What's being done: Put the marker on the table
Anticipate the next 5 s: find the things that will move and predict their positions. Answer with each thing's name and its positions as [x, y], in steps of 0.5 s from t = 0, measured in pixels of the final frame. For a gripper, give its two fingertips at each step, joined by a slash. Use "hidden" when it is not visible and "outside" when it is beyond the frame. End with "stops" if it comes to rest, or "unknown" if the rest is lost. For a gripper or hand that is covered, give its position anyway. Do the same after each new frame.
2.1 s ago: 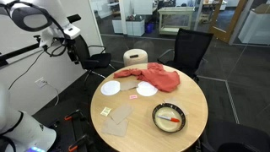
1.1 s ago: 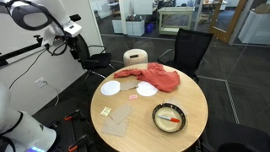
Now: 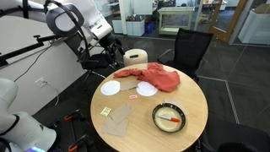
gripper: [120, 66]/[124, 55] [130, 77]/[136, 65] [134, 83]/[141, 71] [134, 84]/[141, 71] [145, 97]/[152, 85] [155, 104]/[160, 92] [162, 111]/[166, 99] [163, 112]/[167, 99] [162, 115]/[166, 104] [164, 117]/[168, 106] [168, 119]/[171, 108]

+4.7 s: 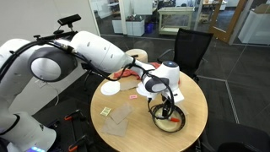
gray marker with red cap: [168, 119] [168, 119] [168, 119] [169, 118] [171, 113] [174, 107] [165, 98] [150, 93] [135, 94] [127, 94] [122, 93]
gripper: [166, 118]/[170, 107] [169, 120]/[172, 110] [171, 122]/[174, 113] [173, 121]/[174, 118] [175, 117]/[176, 115] [179, 110]/[180, 107] [172, 99]/[172, 96] [156, 94]/[156, 91] [139, 94]/[138, 92] [130, 94]/[129, 93] [126, 93]/[125, 91]

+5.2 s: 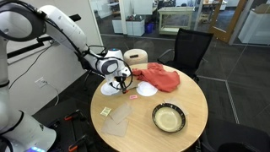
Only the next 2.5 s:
gray marker with red cap: [120, 93] [119, 97] [118, 100] stops
gripper: [125, 93]/[124, 91] [122, 94]/[122, 93] [122, 97]/[120, 94] [123, 98]/[119, 91] [125, 94]/[121, 88] [127, 89]/[124, 82]

